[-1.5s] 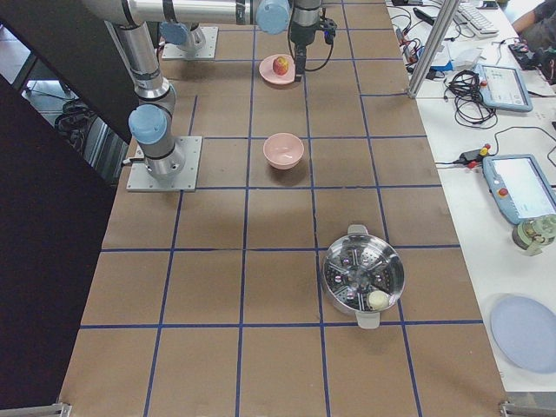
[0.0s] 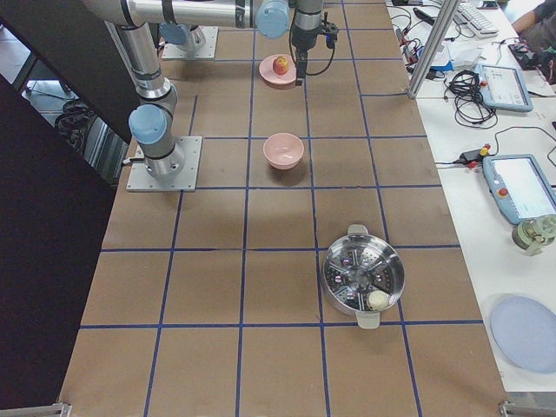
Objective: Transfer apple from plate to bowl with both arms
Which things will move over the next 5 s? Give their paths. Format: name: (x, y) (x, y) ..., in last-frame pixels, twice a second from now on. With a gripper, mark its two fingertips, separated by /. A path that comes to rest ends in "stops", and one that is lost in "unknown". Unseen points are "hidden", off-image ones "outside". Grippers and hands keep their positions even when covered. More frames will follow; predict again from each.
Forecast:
red-yellow apple: (281, 65) (281, 65) (281, 65) (281, 65) (281, 65) (281, 61) (286, 43) (287, 32) (287, 25) (286, 24) (286, 34)
pink bowl: (283, 150) (283, 150) (283, 150) (283, 150) (283, 150) (290, 133) (291, 111) (290, 101) (287, 102) stops
left gripper: outside outside outside (286, 69)/(286, 59) (283, 71)/(283, 61) (283, 66)/(283, 58) (288, 48)/(288, 40) (290, 36)/(290, 28) (288, 30)/(288, 22) (288, 28)/(288, 21) (289, 39)/(288, 32)
right gripper: (299, 85)/(299, 76) (294, 119)/(294, 109) (289, 152)/(290, 142) (286, 169)/(287, 159) (284, 166)/(285, 160) (288, 147)/(289, 143) (287, 124)/(287, 120) (289, 112)/(290, 107) (296, 111)/(297, 104) (301, 105)/(302, 97) (304, 86)/(304, 78)

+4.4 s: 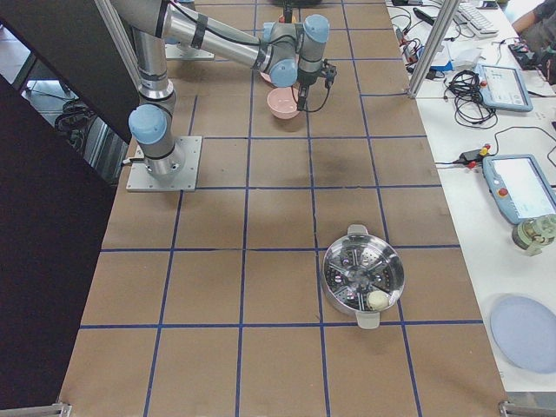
red-yellow apple: (287, 21) (286, 31) (285, 42) (286, 65) (286, 88) (287, 101) stops
left gripper: (288, 25)/(288, 18) (288, 36)/(288, 29) (289, 48)/(288, 40) (290, 70)/(289, 62) (291, 92)/(289, 84) (293, 101)/(290, 91) (295, 96)/(291, 85) outside outside outside outside
right gripper: (301, 110)/(301, 102) (303, 91)/(304, 83) (306, 73)/(306, 65) (306, 82)/(306, 73) (307, 92)/(307, 82) (307, 96)/(307, 87) (307, 96)/(307, 87) (306, 92)/(306, 83) (306, 87)/(306, 78) (308, 76)/(308, 67) (308, 70)/(308, 61)

